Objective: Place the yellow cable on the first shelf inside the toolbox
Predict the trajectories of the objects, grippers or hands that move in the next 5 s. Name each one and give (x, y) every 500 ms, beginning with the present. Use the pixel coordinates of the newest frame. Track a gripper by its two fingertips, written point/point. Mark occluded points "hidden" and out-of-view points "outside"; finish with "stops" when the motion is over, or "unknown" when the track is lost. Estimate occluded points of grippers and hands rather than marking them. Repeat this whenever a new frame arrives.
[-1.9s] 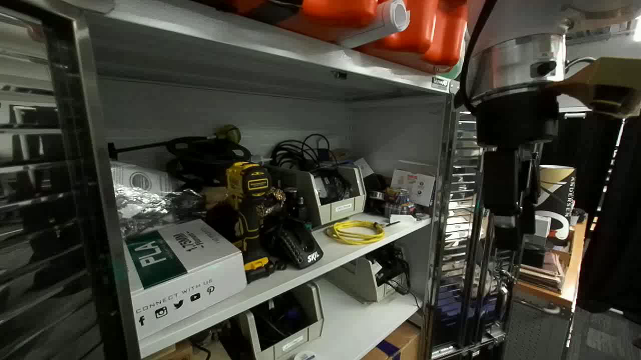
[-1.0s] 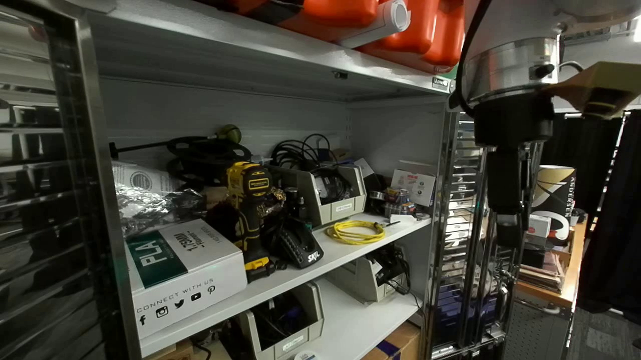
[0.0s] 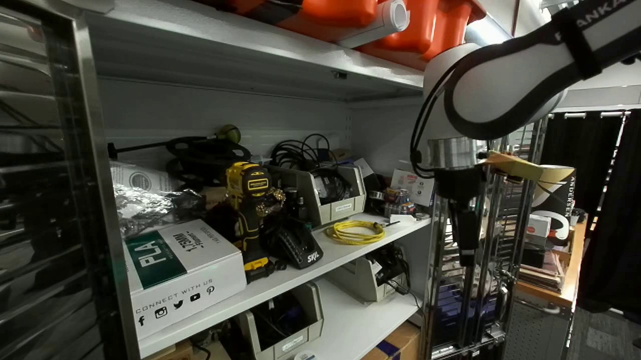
yellow coiled cable: (357, 232) (357, 232) (357, 232) (357, 232) (357, 232) (357, 232) (357, 232) (357, 232) (359, 232) (368, 230) (381, 239)
gripper: (459, 242)/(468, 264) (420, 230)/(420, 250) (404, 229)/(406, 246) (399, 229)/(408, 242) (398, 229)/(407, 241) (401, 233)/(409, 246) (386, 226)/(396, 241) (373, 230)/(385, 246) (374, 236)/(381, 245) (380, 240)/(383, 243) (398, 259)/(402, 262)

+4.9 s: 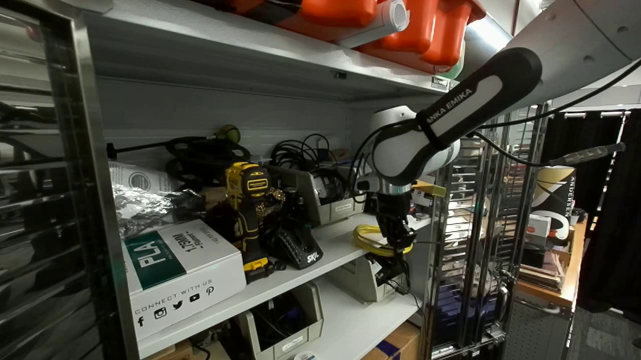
yellow coiled cable: (383, 240) (371, 234) (360, 206) (349, 176) (339, 162) (329, 149) (328, 139) (343, 156) (342, 161) (337, 162) (331, 161)
gripper: (395, 255)/(398, 258) (390, 248)/(393, 251) (375, 210)/(377, 213) (357, 184)/(358, 188) (341, 174)/(341, 177) (329, 157)/(329, 160) (331, 149)/(331, 153) (348, 170)/(348, 174) (350, 188)/(349, 191) (334, 180)/(334, 183) (335, 173)/(335, 177)

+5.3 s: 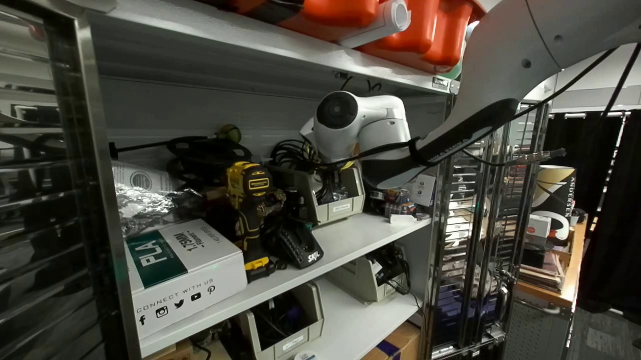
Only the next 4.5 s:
yellow coiled cable: (325, 158) (325, 173) (327, 182) stops
gripper: (333, 168)/(334, 171) (334, 183)/(335, 187) (331, 185)/(336, 194) (323, 176)/(333, 199) (323, 170)/(331, 196) (333, 175)/(338, 200) (336, 198)/(340, 221) (376, 216)/(384, 238) (449, 243)/(475, 258) (503, 255)/(544, 271)

